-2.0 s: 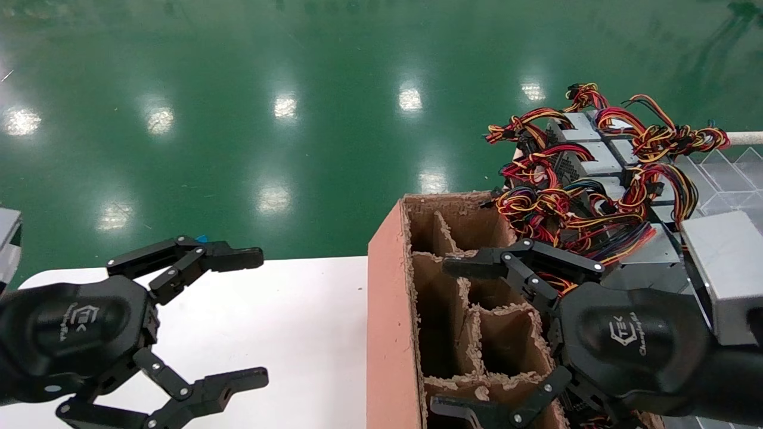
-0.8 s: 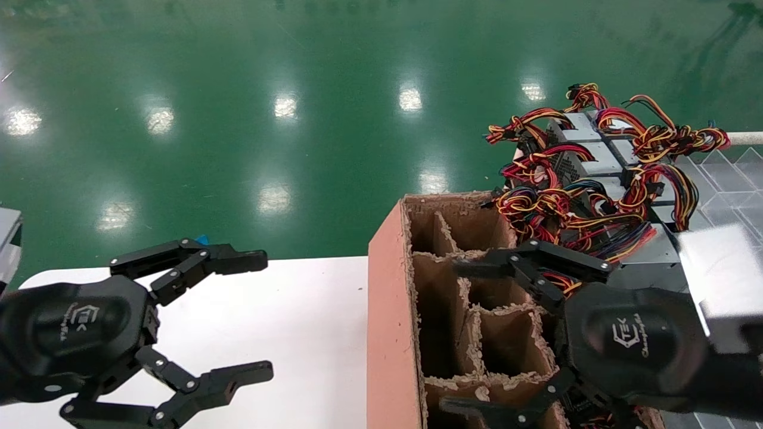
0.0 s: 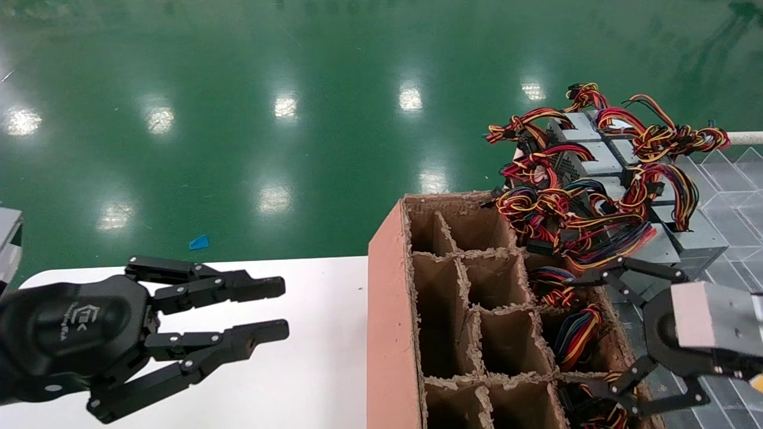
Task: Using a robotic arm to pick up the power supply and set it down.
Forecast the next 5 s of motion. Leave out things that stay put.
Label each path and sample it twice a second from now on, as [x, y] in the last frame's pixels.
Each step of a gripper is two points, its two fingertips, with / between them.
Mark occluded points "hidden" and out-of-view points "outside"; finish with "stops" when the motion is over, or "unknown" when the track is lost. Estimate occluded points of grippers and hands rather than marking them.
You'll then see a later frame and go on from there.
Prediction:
grey power supply with cables: [572, 342] [572, 342] [572, 342] [572, 342] [573, 338] [576, 316] [597, 248] [637, 209] [698, 233] [727, 283] [698, 296]
left gripper: [284, 287]/[287, 329] [285, 301]/[286, 314] stops
right gripper: [565, 282]/[581, 389] [571, 284]/[579, 368] [569, 292]/[575, 353] [567, 312]/[571, 343] [573, 309]/[576, 324] [600, 240]/[603, 257] outside outside outside outside outside

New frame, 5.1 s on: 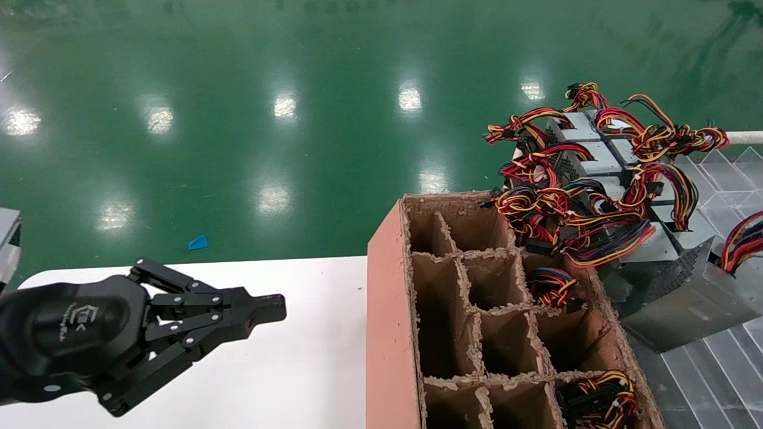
grey power supply with cables: [693, 296] [676, 294] [665, 284] [659, 288] [657, 291] [658, 295] stops
left gripper: [284, 303]/[285, 313] [284, 303]/[285, 313] [285, 303]/[286, 313] [285, 303]/[286, 313] [285, 303]/[286, 313] [285, 303]/[286, 313] [285, 303]/[286, 313] [285, 303]/[286, 313] [285, 303]/[286, 313] [284, 298]/[286, 318] [281, 282]/[285, 335]
right gripper: outside outside [750, 199]/[754, 216] [740, 209]/[745, 225] [732, 218]/[738, 235] [730, 227]/[751, 255] [728, 236]/[762, 274] [687, 218]/[699, 262] [612, 191]/[583, 284] [533, 221]/[516, 328] [468, 252]/[457, 377]

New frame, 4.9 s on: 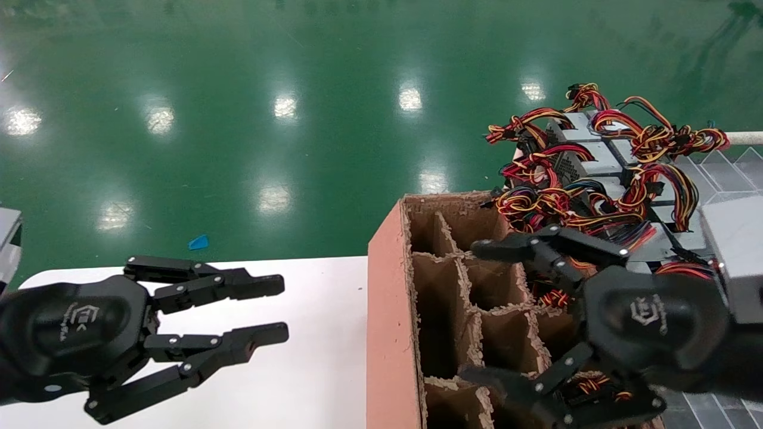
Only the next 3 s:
left gripper: [283, 285]/[286, 331] [271, 266]/[276, 360] [266, 261]/[272, 369] [264, 259]/[269, 373] stops
right gripper: [472, 249]/[460, 373] [444, 268]/[433, 407] [440, 270]/[429, 411] [443, 268]/[430, 408] stops

